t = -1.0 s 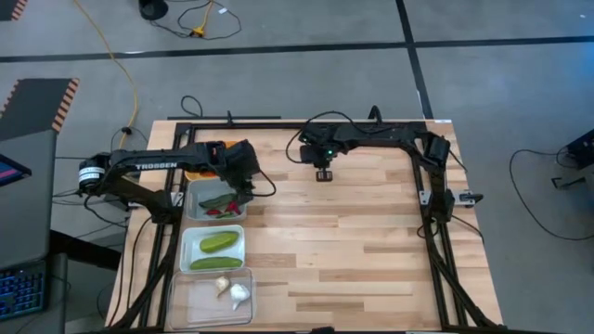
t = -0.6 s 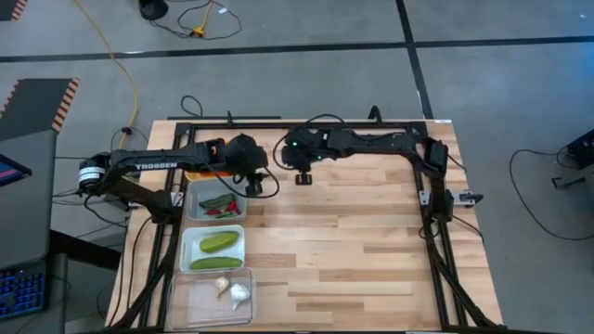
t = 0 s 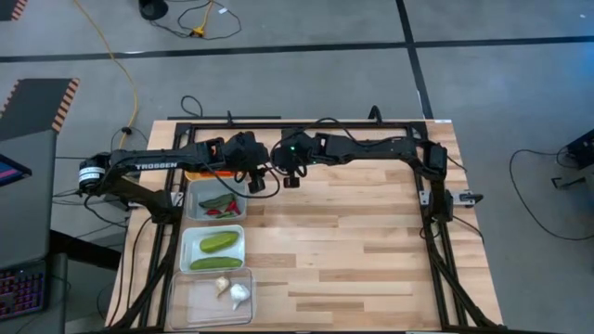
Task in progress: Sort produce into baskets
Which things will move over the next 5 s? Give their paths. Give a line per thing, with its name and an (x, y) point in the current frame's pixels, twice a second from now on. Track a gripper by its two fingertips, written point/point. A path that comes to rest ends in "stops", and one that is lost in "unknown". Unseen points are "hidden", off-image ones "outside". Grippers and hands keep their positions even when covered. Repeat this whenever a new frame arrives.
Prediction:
robot's left gripper: (270, 159)/(271, 168) (270, 163)/(270, 163) (270, 163)/(271, 164) (262, 168)/(262, 169) (227, 185)/(227, 185) (206, 194)/(207, 197) (213, 179)/(216, 187) (223, 172)/(225, 178) (224, 174)/(225, 177) (222, 173)/(222, 173) (222, 172)/(222, 172)
robot's right gripper: (275, 163)/(275, 160) (275, 163)/(275, 160) (275, 165)/(275, 158) (287, 160)/(289, 149) (320, 156)/(324, 146) (336, 164)/(340, 155) (355, 164)/(360, 155) (364, 167)/(368, 158) (366, 169)/(367, 166) (367, 171)/(368, 170) (368, 174)/(369, 173)

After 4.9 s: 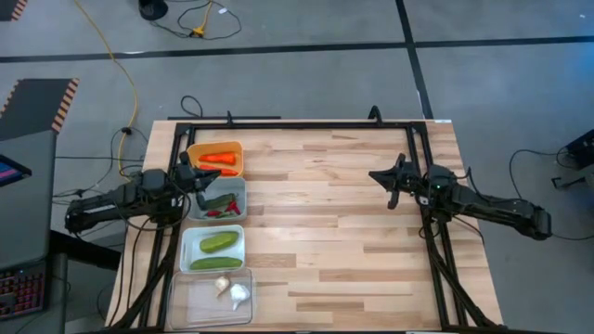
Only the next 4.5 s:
robot's left gripper: (222, 172)/(222, 172) (222, 172)/(222, 172) (226, 176)/(226, 176) (231, 179)/(231, 179) (232, 183)/(232, 183) stops

